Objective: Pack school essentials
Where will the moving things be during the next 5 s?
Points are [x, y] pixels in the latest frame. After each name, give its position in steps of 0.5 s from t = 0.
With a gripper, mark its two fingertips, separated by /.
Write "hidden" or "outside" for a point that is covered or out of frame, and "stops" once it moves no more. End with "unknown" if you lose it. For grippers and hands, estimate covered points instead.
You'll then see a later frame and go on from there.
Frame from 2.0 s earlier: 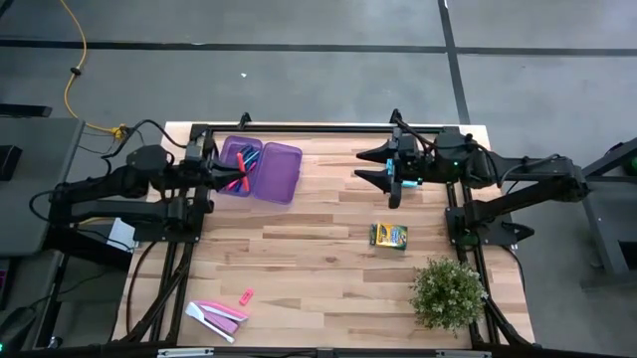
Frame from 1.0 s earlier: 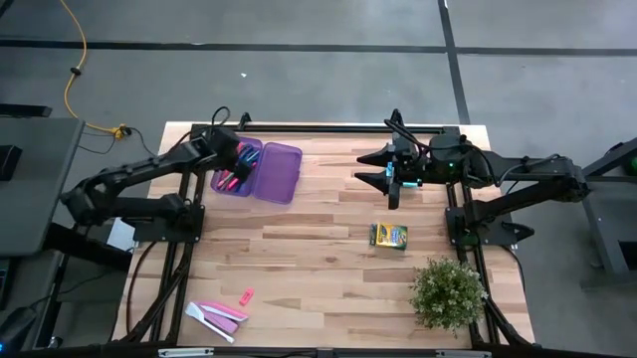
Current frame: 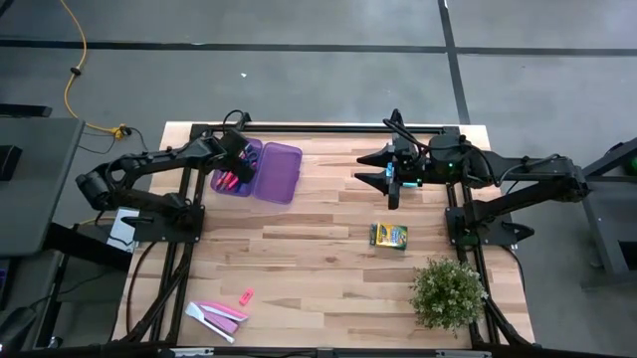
robot's left gripper: [234, 161]/[240, 165] [257, 151]/[263, 155] [272, 169]/[271, 179] [267, 169]/[266, 181] [264, 166]/[264, 179] stops
robot's right gripper: [355, 175]/[357, 161] [355, 175]/[357, 161] [355, 175]/[357, 161] [355, 174]/[357, 160] [354, 173]/[356, 160] [349, 226]/[358, 219] [372, 232]/[384, 228] [370, 233]/[382, 231] [371, 234]/[383, 232] [377, 234]/[386, 232] [379, 233]/[383, 232]

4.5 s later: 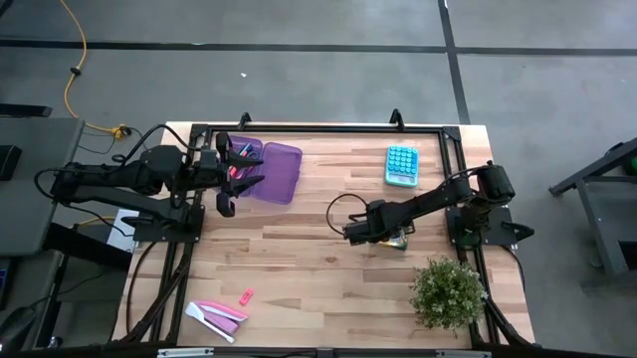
yellow and green crayon box: [389, 236] [392, 236] [394, 236] [397, 237] [397, 236] [396, 235] [369, 218] [341, 202] [330, 201] [330, 212] [328, 225]
robot's left gripper: [263, 163]/[264, 176] [263, 163]/[264, 176] [263, 163]/[264, 176] [263, 163]/[264, 176] [263, 163]/[264, 176] [263, 163]/[264, 176] [263, 163]/[264, 176] [264, 167]/[264, 180] [270, 174]/[269, 186] [300, 188]/[298, 208] [319, 215]/[312, 236]
robot's right gripper: [377, 234]/[386, 232] [379, 233]/[383, 232] [378, 235]/[386, 234] [382, 238]/[390, 237] [385, 238]/[392, 237] [388, 237]/[389, 237] [374, 226]/[374, 226] [349, 210]/[349, 210] [339, 208]/[339, 208] [340, 215]/[340, 215] [336, 233]/[336, 233]

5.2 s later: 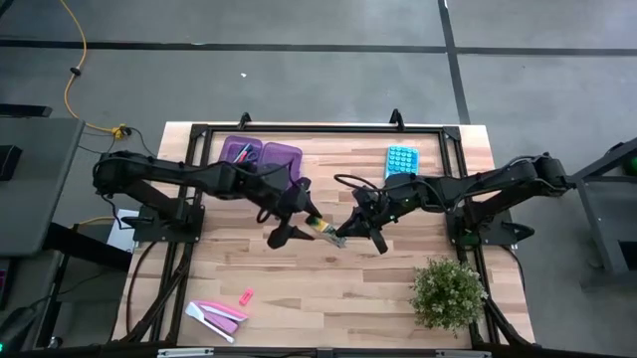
yellow and green crayon box: [326, 231] [325, 232] [326, 233] [311, 212] [284, 175] [251, 154] [249, 154] [249, 143] hidden hidden [237, 153]
robot's left gripper: [320, 219]/[312, 240] [325, 226]/[316, 244] [324, 231]/[318, 242] [322, 230]/[320, 235] [297, 189]/[296, 194] [246, 150]/[245, 155] [253, 155]/[252, 160] [258, 131]/[260, 135] [229, 146]/[232, 148] [235, 149]/[238, 151] [235, 152]/[238, 154]
robot's right gripper: [336, 235]/[336, 235] [336, 234]/[336, 234] [335, 233]/[335, 233] [337, 231]/[336, 227] [351, 198]/[348, 186] [352, 175]/[352, 160] stops

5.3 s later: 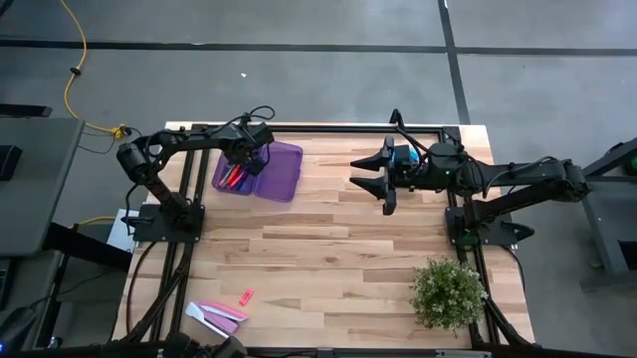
robot's left gripper: [235, 152]/[240, 156] [245, 136]/[255, 145] [273, 143]/[280, 149] [266, 171]/[264, 186] [261, 166]/[260, 182] [261, 166]/[260, 182] [273, 225]/[271, 238] [236, 283]/[239, 294] [236, 293]/[244, 301] [242, 293]/[249, 301] [241, 293]/[249, 300]
robot's right gripper: [350, 178]/[350, 165] [349, 178]/[350, 165] [349, 179]/[350, 166] [349, 179]/[350, 166] [350, 178]/[350, 175] [350, 179]/[350, 179] [350, 181]/[350, 181] [350, 184]/[350, 184] stops

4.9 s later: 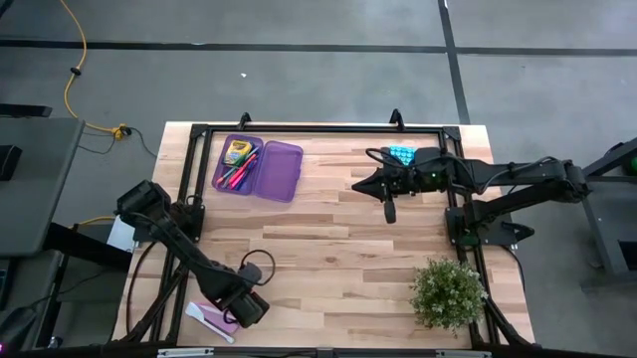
pink eraser: hidden hidden hidden hidden [245, 294] hidden hidden hidden hidden hidden [272, 251]
robot's left gripper: [241, 293]/[249, 301] [241, 292]/[249, 300] [240, 292]/[248, 299] [242, 292]/[246, 297] [251, 277]/[254, 282] [252, 260]/[256, 266] [239, 290]/[247, 300] [241, 293]/[249, 303] [243, 295]/[246, 299] [244, 294]/[246, 298] [272, 256]/[274, 260]

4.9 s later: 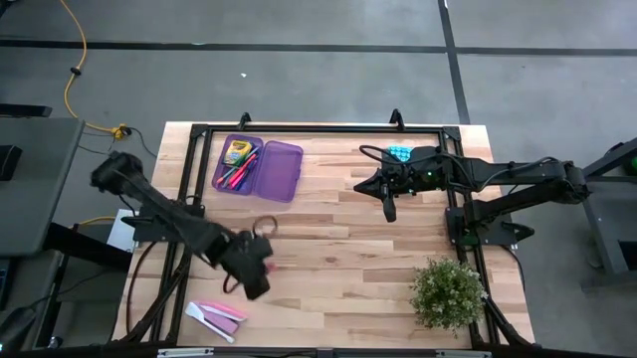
pink eraser: [268, 268] [284, 195] [288, 174] [289, 172] hidden hidden hidden hidden [248, 182] hidden hidden
robot's left gripper: [265, 269]/[267, 273] [282, 187]/[282, 192] [288, 175]/[288, 181] [290, 175]/[290, 180] [245, 159]/[248, 162] [233, 175]/[237, 176] [239, 180]/[243, 182] [241, 181]/[245, 183] [243, 173]/[252, 179] [266, 193]/[267, 195] [276, 217]/[276, 217]

